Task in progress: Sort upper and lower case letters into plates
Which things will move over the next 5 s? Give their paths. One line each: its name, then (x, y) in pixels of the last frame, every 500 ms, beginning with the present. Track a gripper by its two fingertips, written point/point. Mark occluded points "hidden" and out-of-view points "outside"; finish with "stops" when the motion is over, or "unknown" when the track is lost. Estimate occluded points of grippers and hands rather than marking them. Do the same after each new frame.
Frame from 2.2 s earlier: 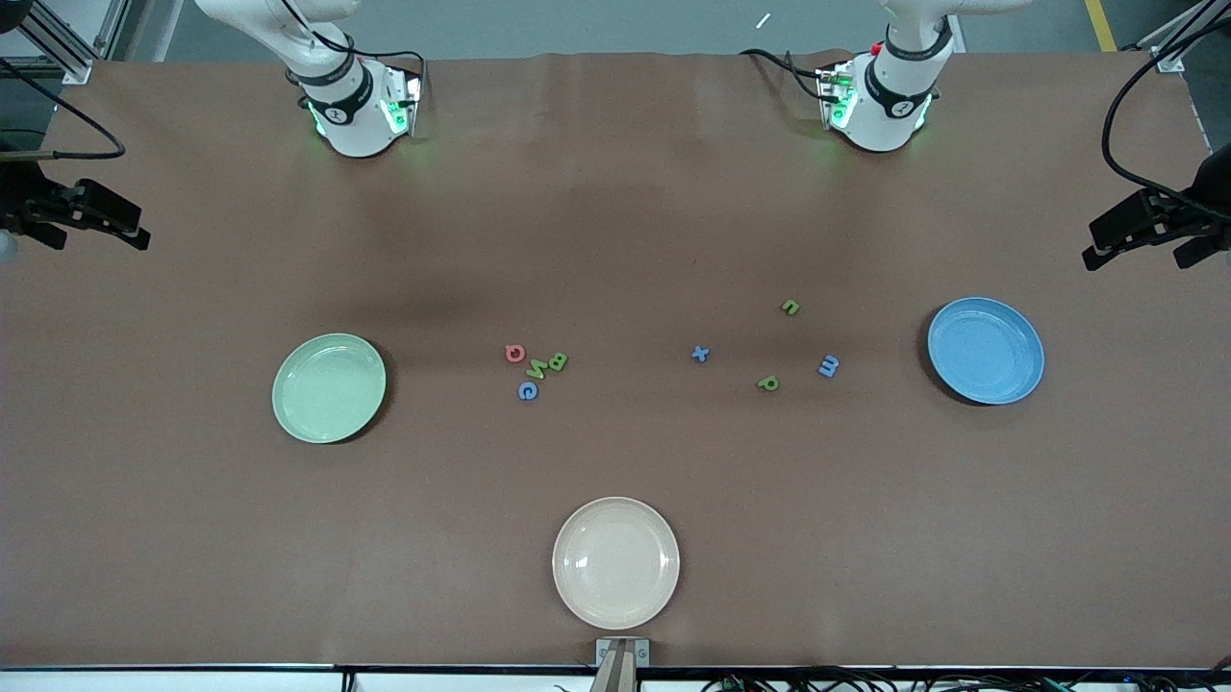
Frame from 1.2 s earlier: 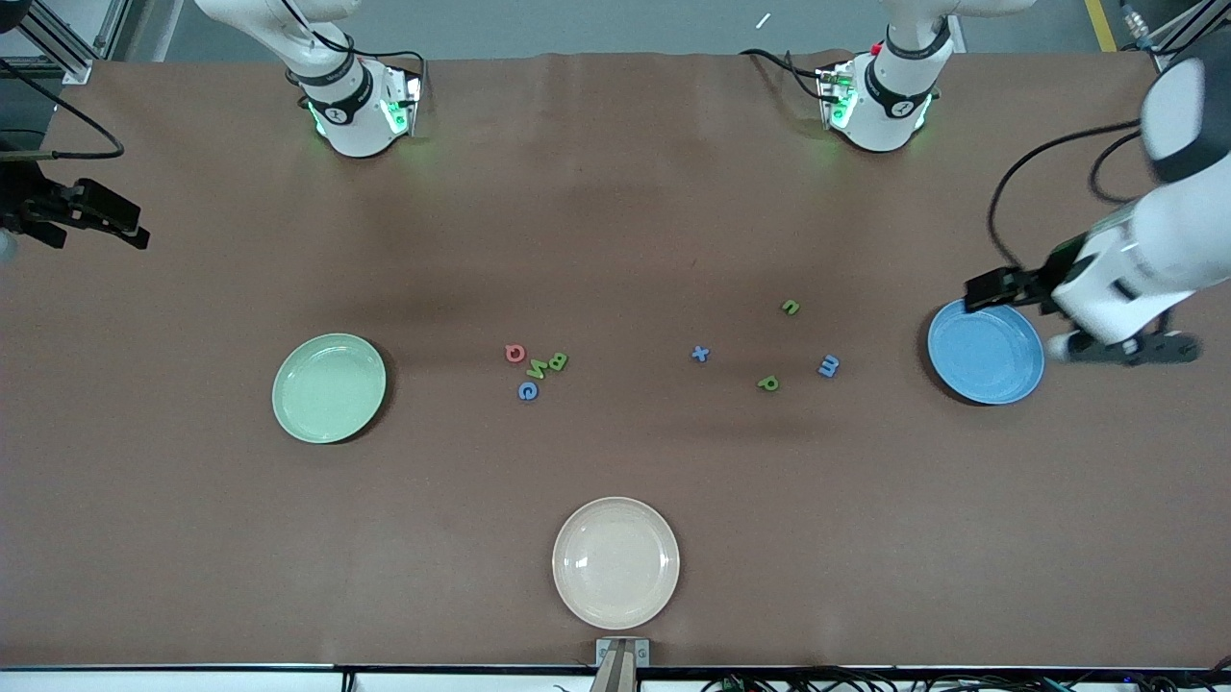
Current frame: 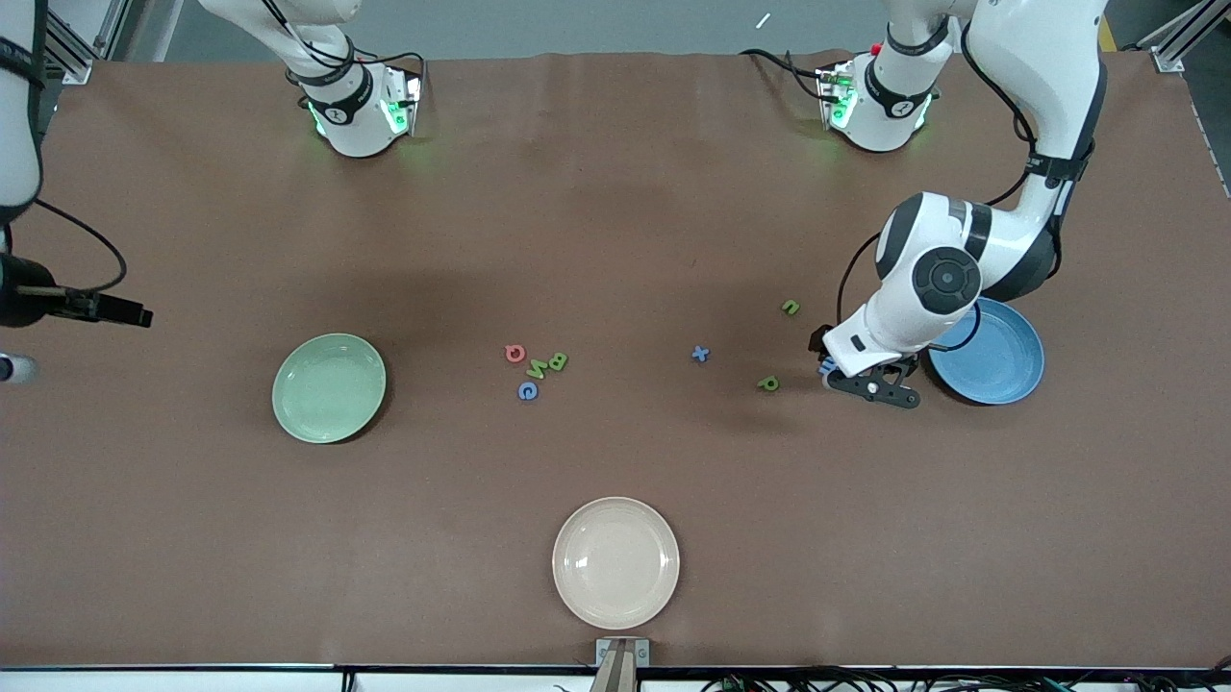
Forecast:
robot's left gripper: (822, 358)/(875, 372) (814, 349)/(865, 364) (812, 355)/(858, 376) (810, 366)/(849, 386) (821, 372)/(836, 379) (829, 373)/(842, 379) (901, 358)/(916, 363) (975, 342)/(990, 347) (992, 358)/(1006, 363) (999, 360)/(1014, 366) (994, 360)/(1019, 369)
robot's right gripper: (85, 312)/(149, 321) (164, 369)/(213, 380) (215, 394)/(256, 401) (251, 398)/(289, 405) (264, 394)/(297, 400) (282, 397)/(291, 398) (301, 400)/(304, 400) (316, 398)/(319, 399) (259, 394)/(261, 395) (253, 393)/(273, 395) (257, 392)/(299, 401)

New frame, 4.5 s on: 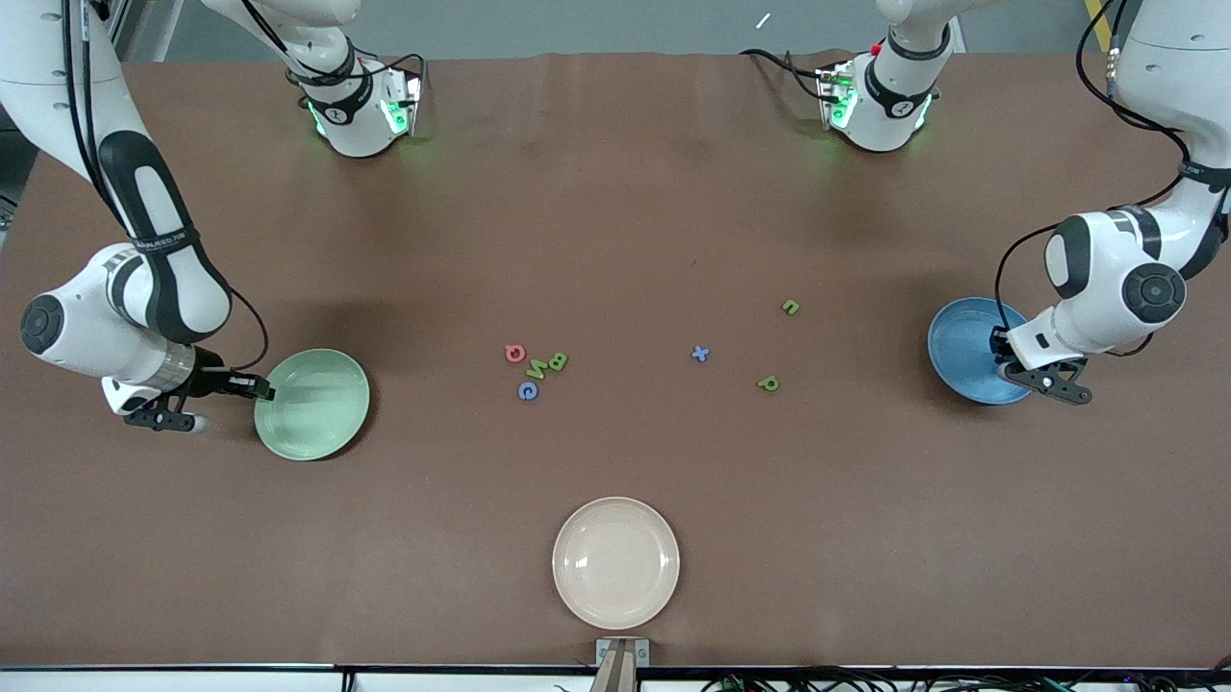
robot's left gripper: (1000, 360)/(1014, 365) (996, 360)/(1017, 368) (967, 358)/(1018, 378) (911, 364)/(966, 369) (832, 360)/(882, 347) (802, 345)/(840, 317) (790, 329)/(824, 301) (775, 318)/(808, 294) (772, 316)/(799, 296) stops
robot's right gripper: (254, 393)/(271, 395) (253, 392)/(295, 401) (311, 373)/(352, 397) (388, 348)/(425, 380) (479, 352)/(512, 387) (492, 382)/(522, 417) (501, 387)/(527, 422) (514, 382)/(538, 415) (518, 386)/(539, 415) (525, 386)/(541, 410) (521, 395)/(531, 410)

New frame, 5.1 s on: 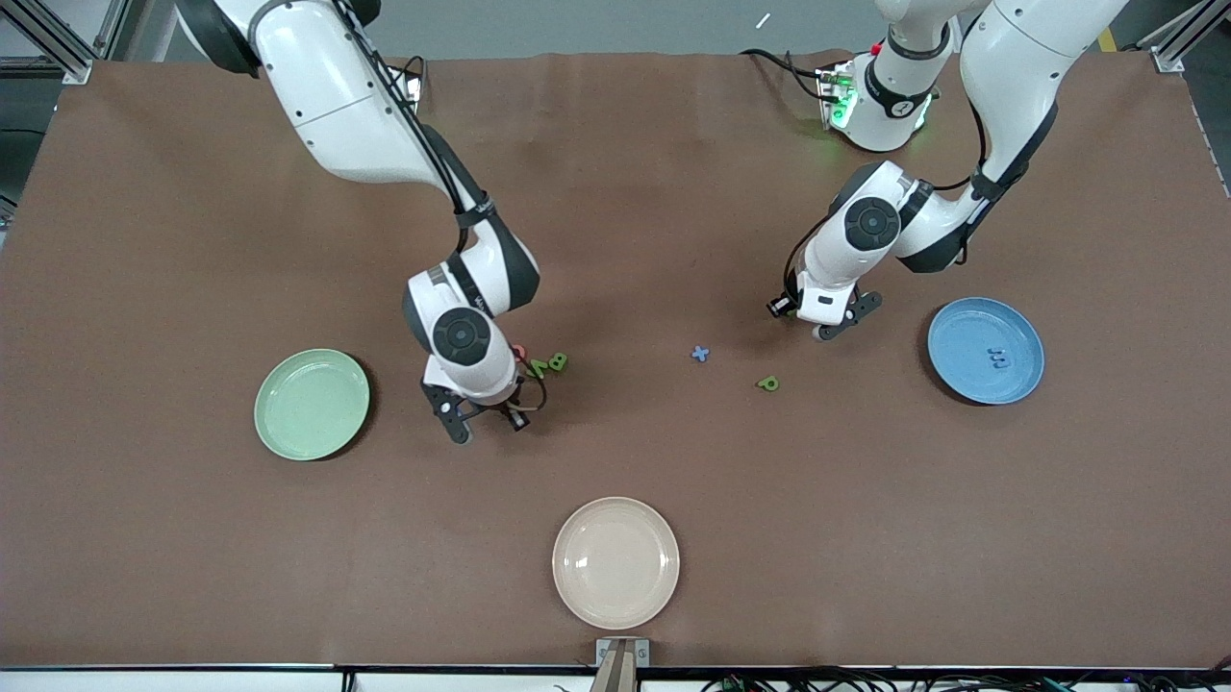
red letter Q: (514, 354) (514, 354) (514, 354) (514, 354) (514, 354) (514, 354) (514, 354) (514, 354) (514, 354) (512, 355) (483, 368)
robot's left gripper: (777, 313)/(791, 303) (783, 318)/(794, 310) (837, 331)/(849, 325) (932, 332)/(947, 328) (981, 322)/(996, 321) (983, 330)/(997, 330) (980, 333)/(998, 333) (964, 343)/(1012, 345) (886, 364)/(938, 357) (787, 383)/(834, 367) (755, 393)/(801, 377)
robot's right gripper: (506, 399)/(516, 414) (398, 412)/(409, 426) (323, 384)/(334, 396) (320, 383)/(331, 395) (305, 371)/(336, 405) (414, 359)/(433, 405) (484, 337)/(496, 383) (503, 333)/(512, 374) (510, 339)/(517, 369) (512, 348)/(516, 366) (481, 361)/(486, 378)

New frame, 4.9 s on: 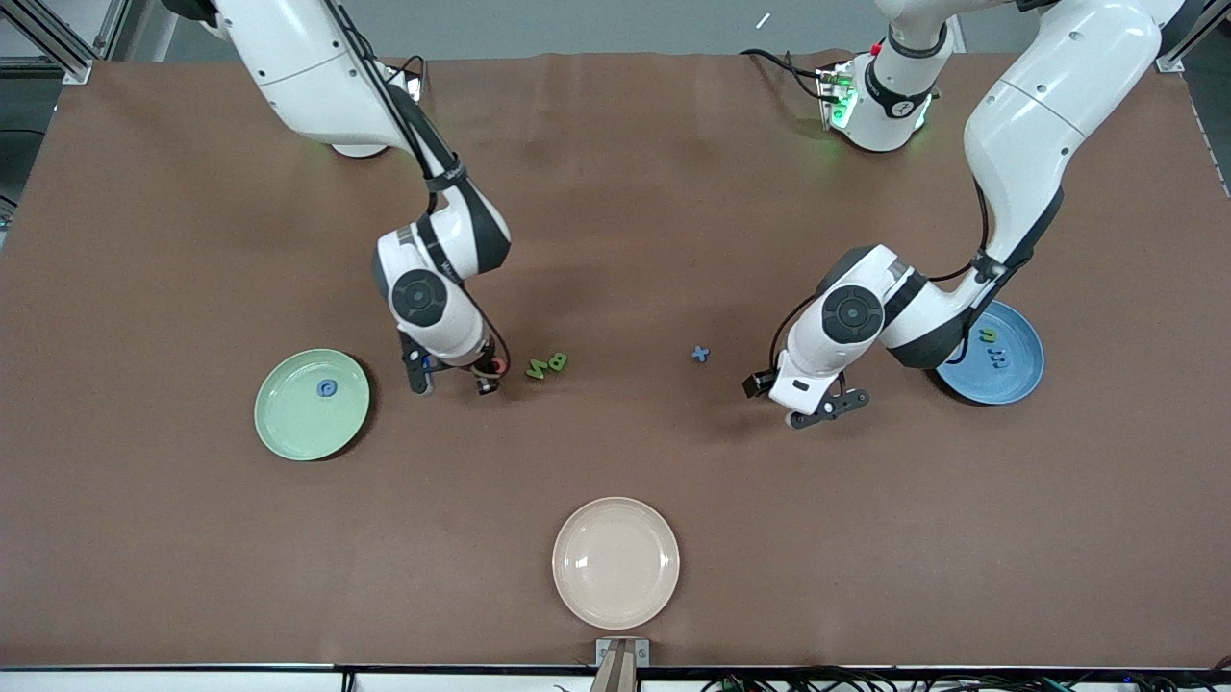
red letter Q: (496, 365) (394, 383) (352, 393) (349, 398) stops
robot's left gripper: (757, 392)/(803, 376) (747, 393)/(792, 378) (752, 391)/(783, 381) (758, 391)/(776, 384) (785, 396)/(803, 388) (859, 372)/(879, 366) (947, 346)/(968, 343) (963, 340)/(983, 338) (956, 338)/(976, 337) (954, 339)/(974, 337) (950, 341)/(984, 338)
robot's right gripper: (491, 359)/(496, 376) (374, 376)/(382, 393) (328, 388)/(336, 404) (337, 396)/(345, 411) (326, 379)/(344, 410) (381, 359)/(403, 404) (477, 340)/(493, 385) (497, 358)/(501, 404) (531, 348)/(531, 395) stops

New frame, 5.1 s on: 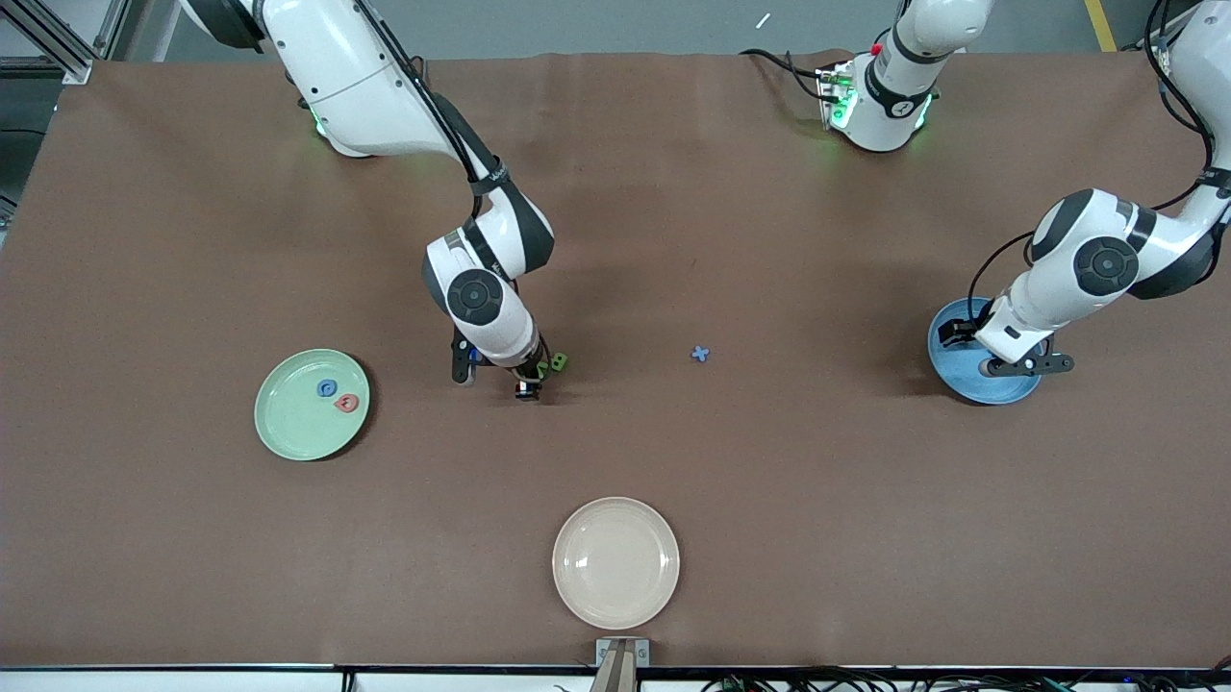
green letter N: (537, 369) (535, 370) (483, 396) hidden (300, 377) (296, 384) (296, 384) hidden hidden (296, 384) (296, 384)
robot's left gripper: (948, 343)/(988, 340) (897, 344)/(950, 341) (797, 336)/(850, 330) (741, 346)/(790, 337) (710, 353)/(757, 342) (690, 354)/(737, 342) (681, 358)/(727, 347) (684, 359)/(715, 352) (686, 358)/(706, 353) (688, 359)/(704, 353) (724, 372)/(740, 366)
robot's right gripper: (537, 353)/(537, 387) (536, 364)/(536, 381) (479, 389)/(482, 407) (358, 376)/(366, 391) (303, 363)/(313, 375) (290, 374)/(300, 386) (294, 377)/(303, 389) (287, 363)/(315, 399) (386, 358)/(410, 403) (493, 356)/(513, 400) (519, 351)/(556, 380)

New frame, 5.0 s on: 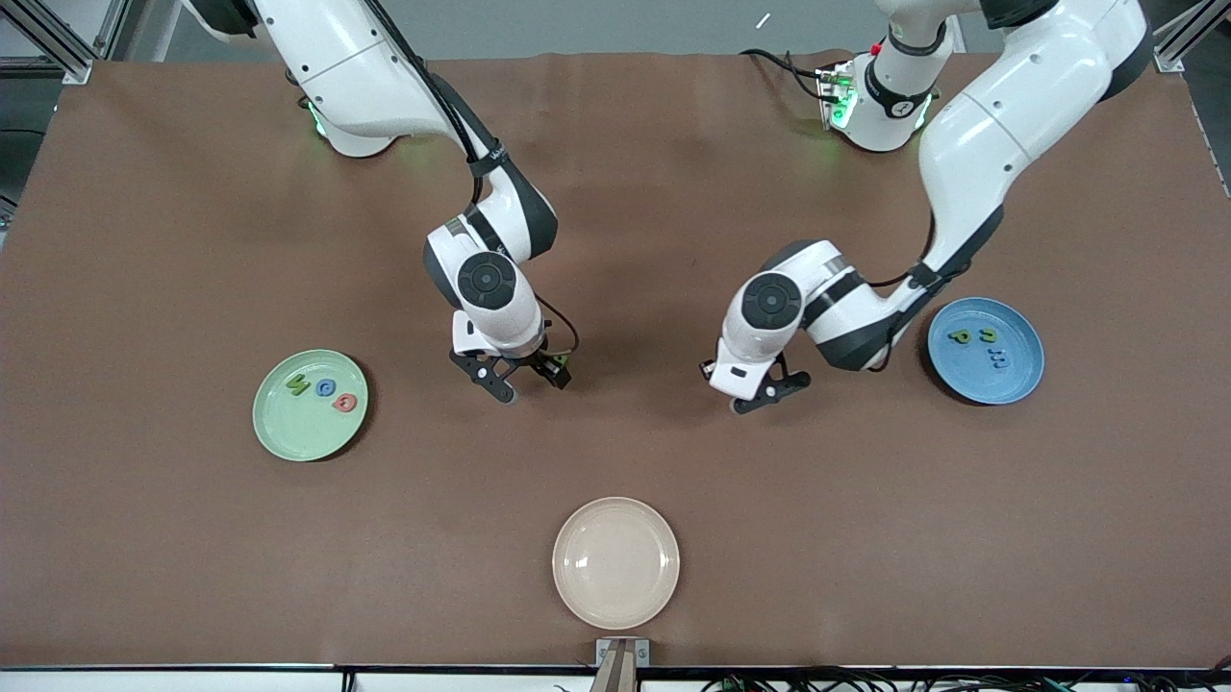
green letter B: (558, 361) hidden (558, 361) hidden hidden hidden hidden (285, 418) (305, 422) (310, 425) hidden
robot's left gripper: (725, 373)/(741, 366) (805, 366)/(822, 359) (898, 363)/(915, 358) (945, 368)/(963, 364) (970, 375)/(988, 372) (974, 377)/(992, 374) (972, 378)/(1002, 374) (973, 381)/(1024, 375) (982, 379)/(1033, 373) (965, 373)/(1014, 368) (910, 373)/(960, 365)
robot's right gripper: (519, 351)/(556, 380) (534, 353)/(574, 376) (548, 350)/(579, 366) (543, 355)/(571, 371) (546, 362)/(562, 371) (532, 367)/(544, 374) (370, 408)/(383, 417) (269, 416)/(281, 425) (302, 421)/(313, 429) (304, 421)/(315, 429) (287, 407)/(320, 432)

